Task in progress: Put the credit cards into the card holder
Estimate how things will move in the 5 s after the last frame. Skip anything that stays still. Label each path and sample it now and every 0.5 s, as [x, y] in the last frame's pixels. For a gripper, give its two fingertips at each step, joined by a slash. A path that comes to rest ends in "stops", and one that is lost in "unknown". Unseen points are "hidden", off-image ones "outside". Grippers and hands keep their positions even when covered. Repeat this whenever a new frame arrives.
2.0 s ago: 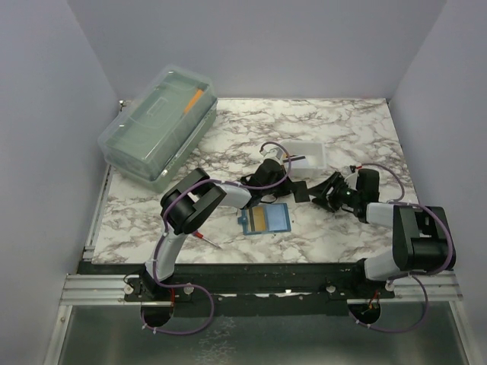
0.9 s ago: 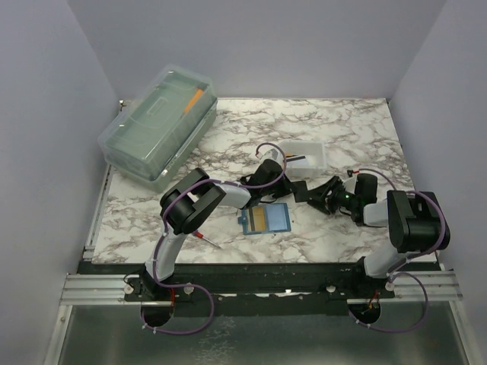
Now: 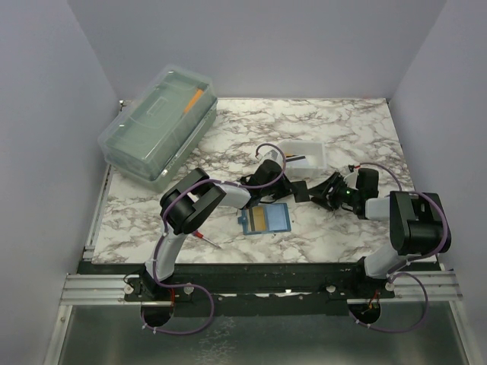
robot's right gripper: [307, 191]/[311, 198] [305, 192]/[309, 199] [308, 195]/[313, 202] [308, 196]/[312, 202] [307, 196]/[311, 202] [306, 195]/[309, 201] [312, 194]/[317, 200] [322, 199]/[323, 200] [313, 197]/[314, 197] [310, 198]/[311, 198] [309, 199]/[313, 201]

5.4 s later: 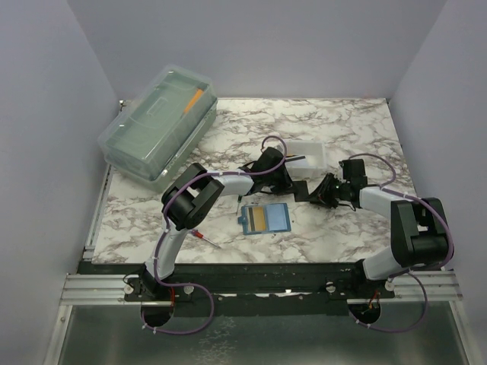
robot's left gripper: [296, 190]/[296, 190] [296, 190]/[296, 190] [296, 190]/[296, 190] [296, 191]/[296, 191] [297, 192]/[297, 192] [296, 193]/[297, 193] [290, 195]/[300, 192] [297, 193]/[306, 191] [287, 195]/[298, 193] [278, 193]/[289, 190] [278, 190]/[288, 186]
robot's right gripper: [308, 198]/[311, 201] [309, 197]/[311, 200] [311, 197]/[314, 200] [309, 197]/[311, 199] [307, 198]/[309, 200] [311, 196]/[314, 199] [313, 194]/[317, 197] [311, 195]/[316, 199] [312, 195]/[318, 198] [300, 179]/[312, 183] [303, 186]/[315, 189]

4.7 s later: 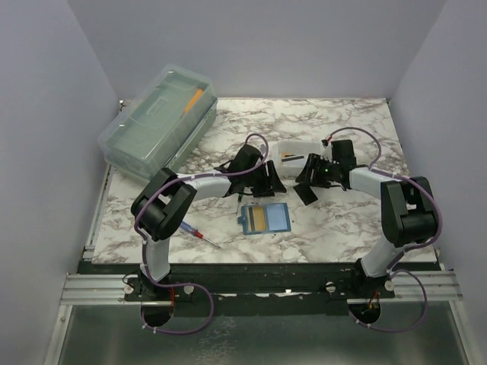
black credit card: [305, 194] [304, 195] [304, 195] [304, 195] [302, 195] [301, 197] [301, 198] [301, 198] [301, 199] [301, 202] [294, 216]
robot's left gripper: [274, 193]/[285, 190] [282, 191]/[292, 187] [285, 194]/[295, 189] [286, 193]/[296, 188] [286, 191]/[295, 187] [288, 192]/[297, 187] [299, 193]/[307, 187] [292, 193]/[302, 188] [273, 187]/[283, 184] [262, 183]/[273, 181] [259, 192]/[270, 190]
robot's right gripper: [296, 181]/[308, 184] [312, 187]/[319, 190] [318, 194]/[318, 194] [318, 197]/[318, 197] [317, 195]/[317, 195] [317, 194]/[317, 194] [314, 193]/[314, 193] [313, 193]/[313, 193] [301, 186]/[310, 188] [293, 190]/[305, 192] [286, 213]/[298, 214]

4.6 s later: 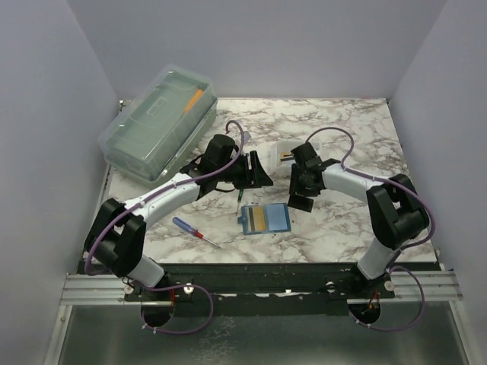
black credit card: [301, 203] [293, 220] [285, 236] [285, 236] [285, 236] [285, 236] [285, 237] [285, 239] [285, 243] [284, 247] [282, 250]
blue card holder: [266, 219] [259, 221] [253, 224] [253, 224] [253, 224] [253, 224] stops
robot's left gripper: [261, 185]/[272, 183] [259, 196]/[270, 194] [257, 231]/[268, 231] [252, 231]/[263, 231] [252, 232]/[263, 231] [252, 232]/[263, 231] [252, 232]/[263, 231] [254, 232]/[265, 231] stops
robot's right gripper: [292, 194]/[304, 196] [285, 216]/[296, 218] [284, 227]/[297, 229] [281, 226]/[290, 227] [278, 232]/[288, 234] [279, 215]/[294, 216] [283, 223]/[291, 225] [284, 217]/[294, 219] [286, 225]/[293, 225] [285, 234]/[291, 235] [283, 237]/[294, 238]

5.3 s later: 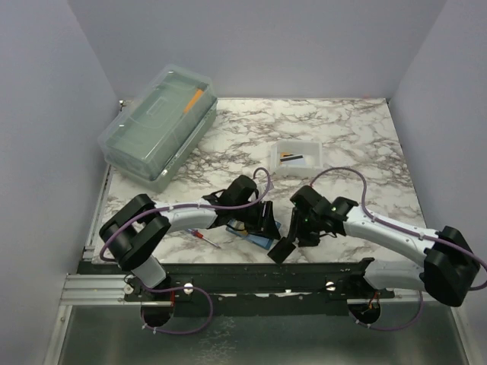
black credit card: [282, 250] [282, 250] [282, 250] [282, 250] [281, 250] [280, 248] [281, 239] [282, 230] [282, 221] [271, 185] [256, 176]
robot's left gripper: [274, 237]/[280, 237] [279, 247]/[280, 247] [278, 250]/[278, 250] [278, 250]/[278, 250] [278, 250]/[278, 250] [279, 250]/[279, 250] [279, 250]/[279, 250] [278, 238]/[282, 238] [260, 210]/[267, 208] [240, 181]/[245, 174] [242, 181]/[244, 173]
robot's right gripper: [287, 241]/[298, 245] [279, 256]/[288, 262] [276, 262]/[287, 270] [272, 259]/[280, 266] [276, 259]/[280, 263] [280, 258]/[281, 260] [283, 253]/[283, 253] [283, 244]/[283, 244] [285, 231]/[285, 231] [278, 194]/[278, 194] [266, 182]/[266, 182]

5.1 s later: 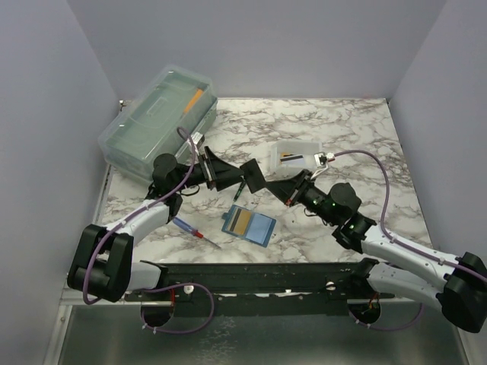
black credit card: [253, 176] [253, 186] [254, 197] [256, 204] [258, 211] [258, 209] [245, 194] [238, 196] [239, 212] [243, 221] [244, 222]
robot's left gripper: [243, 178]/[244, 171] [247, 173]/[247, 173] [254, 197]/[254, 197] [255, 202]/[255, 202] [257, 209]/[257, 209] [255, 206]/[255, 205] [248, 194]/[248, 194] [231, 206]/[231, 206] [237, 214]/[237, 214] [241, 221]/[241, 221] [243, 222]/[243, 222]
robot's right gripper: [265, 183]/[265, 183] [259, 182]/[259, 182] [260, 201]/[262, 202] [269, 194]/[272, 195] [261, 200]/[262, 200] [265, 198]/[265, 198] [260, 194]/[263, 198] [243, 240]/[243, 240] [270, 234]/[270, 234] [272, 222]/[275, 222] [267, 217]/[270, 217]

